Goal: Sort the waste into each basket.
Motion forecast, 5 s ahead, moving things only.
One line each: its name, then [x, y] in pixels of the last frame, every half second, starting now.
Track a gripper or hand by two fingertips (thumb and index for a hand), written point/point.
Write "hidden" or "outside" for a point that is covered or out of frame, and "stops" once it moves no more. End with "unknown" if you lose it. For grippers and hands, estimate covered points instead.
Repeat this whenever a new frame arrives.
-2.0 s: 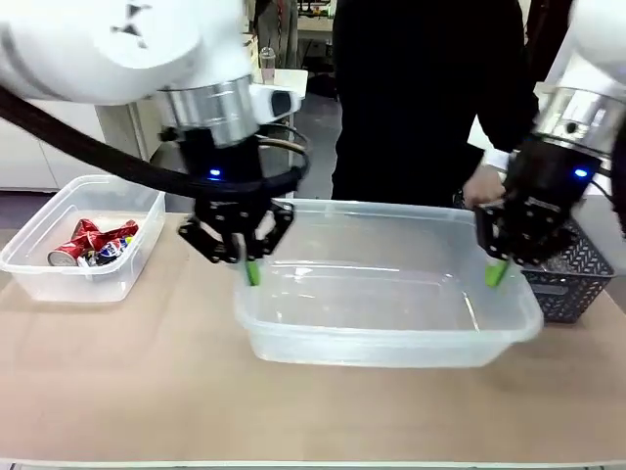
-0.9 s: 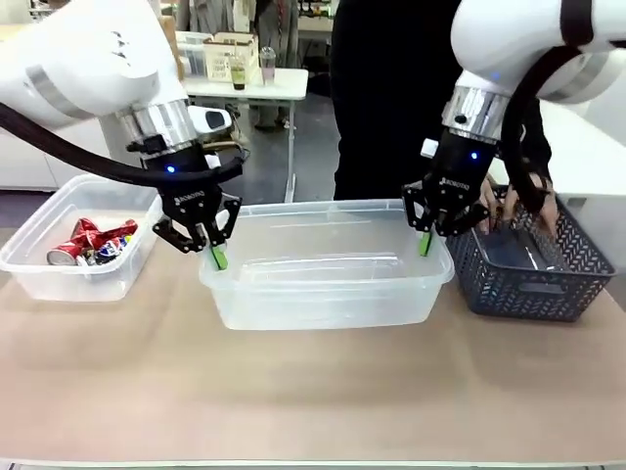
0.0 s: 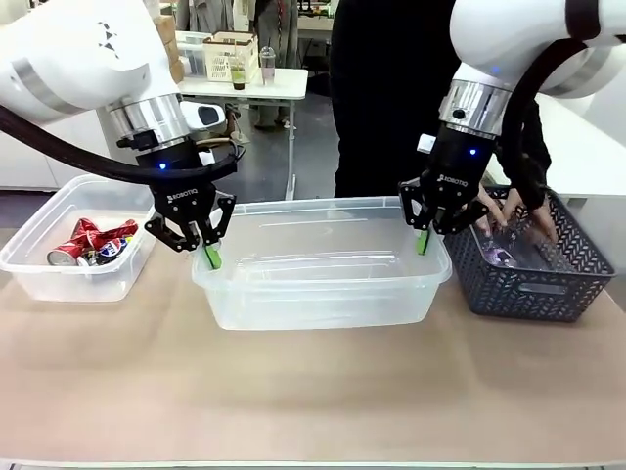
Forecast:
large clear bottle with black neck ring: [502, 235] [379, 158] [324, 184] [319, 240] [316, 253] [317, 270] [315, 267] [313, 256] [311, 251] stops
clear plastic cup: [541, 253] [513, 248] [494, 224] [448, 190] [347, 164] [331, 220] [321, 246] [327, 271] [331, 281] stops
small bottle with pink label and blue cap: [505, 262] [520, 264] [529, 264] [531, 264] [532, 264] [528, 263] hidden [326, 142] [344, 218] [346, 288] [339, 302]
hand on the left: [506, 224]/[488, 235] [390, 137]/[357, 164] [344, 169]/[327, 194] [339, 196]/[331, 216] [327, 143]/[298, 158] [329, 191]/[292, 184] [356, 134]/[356, 151] [350, 130]/[327, 152] [347, 147]/[321, 158] [319, 142]/[305, 152] [304, 136]/[294, 163]
hand on the right: [505, 217]/[536, 239] [489, 210]/[517, 237] [481, 196]/[509, 225] [491, 190]/[520, 215] [514, 214]/[547, 231] [511, 265]/[548, 269] outside [409, 129]/[407, 146] outside outside outside

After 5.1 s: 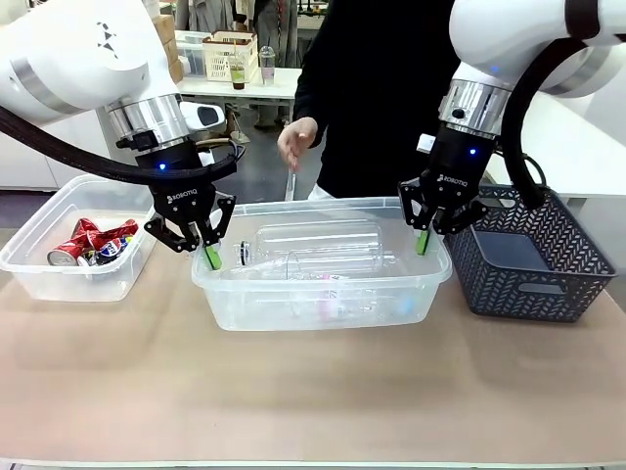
large clear plastic bin: [322, 263] [322, 263] [300, 214] [300, 209] [301, 210] [301, 211] [300, 214] [300, 219] [298, 221] [293, 224] [290, 224]
large clear bottle with black neck ring: [311, 251] [311, 251] [291, 203] [292, 198] [293, 199] [293, 200] [294, 204] [294, 211] [294, 211] [290, 215] [287, 214]
clear plastic cup: [331, 280] [331, 280] [307, 226] [307, 221] [308, 222] [308, 223] [308, 227] [307, 233] [306, 234] [302, 236] [298, 236]
small bottle with pink label and blue cap: [339, 302] [339, 302] [315, 250] [313, 242] [314, 243] [314, 244] [313, 247] [312, 253] [310, 253] [306, 257] [302, 257]
hand on the left: [306, 137]/[296, 168] [241, 154]/[256, 211] [228, 147]/[245, 204] [235, 147]/[245, 198] [236, 148]/[245, 199] [235, 149]/[245, 200] [236, 151]/[245, 202] [238, 156]/[245, 207] [239, 156]/[245, 207] [237, 159]/[241, 210] [230, 161]/[238, 211]
hand on the right: outside [401, 147]/[383, 199] [379, 153]/[359, 204] [377, 152]/[355, 198] [378, 153]/[356, 199] [378, 154]/[356, 200] [378, 157]/[356, 203] [380, 164]/[356, 208] [381, 164]/[355, 208] [379, 166]/[352, 212] [375, 167]/[348, 212]
robot's left gripper: [216, 267]/[214, 268] [216, 266]/[214, 267] [210, 214]/[208, 214] [215, 210]/[213, 210] [213, 211]/[211, 211] [213, 211]/[211, 212] [232, 200]/[193, 211] [229, 188]/[188, 201] [232, 185]/[181, 201] stops
robot's right gripper: [422, 253]/[419, 253] [421, 252]/[418, 251] [394, 212]/[392, 212] [389, 205]/[387, 204] [390, 205]/[387, 205] [390, 206]/[387, 205] [399, 199]/[382, 195] [415, 197]/[375, 188] [417, 193]/[371, 182] stops

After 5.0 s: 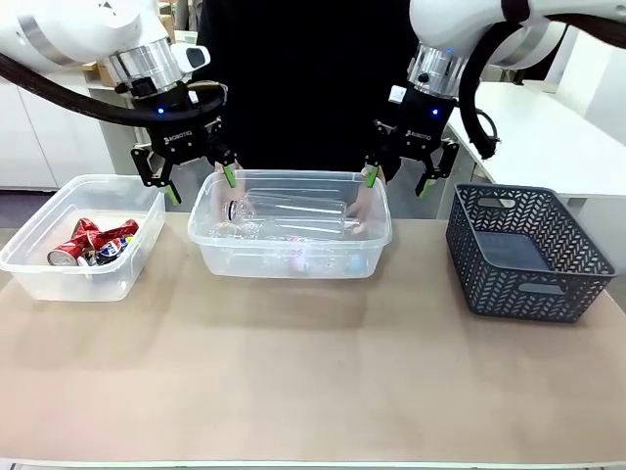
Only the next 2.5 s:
large clear plastic bin: [290, 224] [288, 215] [287, 188] [264, 192] [227, 221] [197, 244]
large clear bottle with black neck ring: [287, 214] [283, 206] [283, 182] [268, 187] [243, 215] [223, 238]
clear plastic cup: [298, 236] [296, 226] [290, 199] [264, 199] [228, 223] [199, 242]
small bottle with pink label and blue cap: [302, 257] [301, 245] [285, 213] [251, 209] [213, 230] [183, 247]
hand on the left: [230, 161]/[238, 211] [221, 156]/[236, 205] outside outside outside [212, 183]/[202, 203]
hand on the right: [375, 167]/[348, 212] [365, 159]/[343, 205] [360, 145]/[348, 196] [361, 157]/[358, 199] [364, 188]/[366, 210] [366, 212]/[372, 218]
robot's left gripper: [233, 186]/[183, 202] [248, 182]/[185, 204] [243, 231]/[166, 257] [258, 196]/[189, 238] [133, 88]/[124, 179] [149, 111]/[133, 196]
robot's right gripper: [417, 194]/[370, 183] [428, 212]/[374, 185] [463, 274]/[403, 248] [450, 248]/[409, 209] [498, 190]/[530, 117] [491, 195]/[518, 123]

